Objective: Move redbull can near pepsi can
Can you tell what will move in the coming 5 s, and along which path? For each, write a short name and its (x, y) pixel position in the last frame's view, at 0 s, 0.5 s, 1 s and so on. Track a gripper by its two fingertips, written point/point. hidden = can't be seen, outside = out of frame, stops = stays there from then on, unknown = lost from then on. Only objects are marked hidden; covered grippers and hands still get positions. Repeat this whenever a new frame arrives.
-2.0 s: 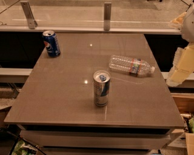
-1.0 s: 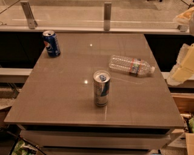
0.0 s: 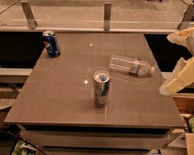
white gripper with yellow fingers: (162, 91)/(169, 38) (154, 97)/(162, 46) (146, 99)/(156, 50) (141, 99)/(152, 52) (135, 99)/(148, 52) (129, 99)/(142, 55) (122, 102)/(136, 60) (118, 107)/(130, 65) (112, 110)/(125, 68) (107, 109)/(118, 67) (102, 109)/(112, 66)

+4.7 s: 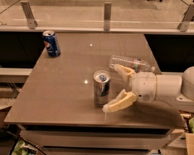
silver and blue Red Bull can: (102, 88) (102, 88) (101, 88) (101, 88) (101, 88) (100, 88) (96, 84) (90, 76) (85, 67) (83, 58) (81, 48)
white gripper with yellow fingers: (105, 109)/(115, 67) (100, 109)/(110, 66) (95, 103)/(102, 71) (90, 95)/(94, 78) (90, 93)/(92, 80) (90, 92)/(92, 81) (86, 88)/(87, 78) (80, 81)/(81, 71) (75, 72)/(77, 62) (72, 61)/(74, 52) (71, 51)/(72, 43)

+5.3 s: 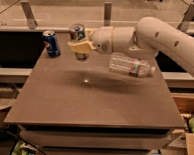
silver and blue Red Bull can: (79, 42) (73, 37) (66, 37) (65, 41) (64, 43) (62, 44) (63, 45) (64, 47) (64, 48) (63, 49) (62, 49)
white gripper with yellow fingers: (69, 44)/(71, 36) (64, 39)/(65, 32) (57, 38)/(59, 32) (56, 42)/(58, 36) (55, 44)/(57, 38) (54, 45)/(56, 39) (55, 46)/(57, 40) (56, 48)/(57, 42) (55, 48)/(57, 43) (54, 49)/(57, 43) (52, 51)/(56, 42)

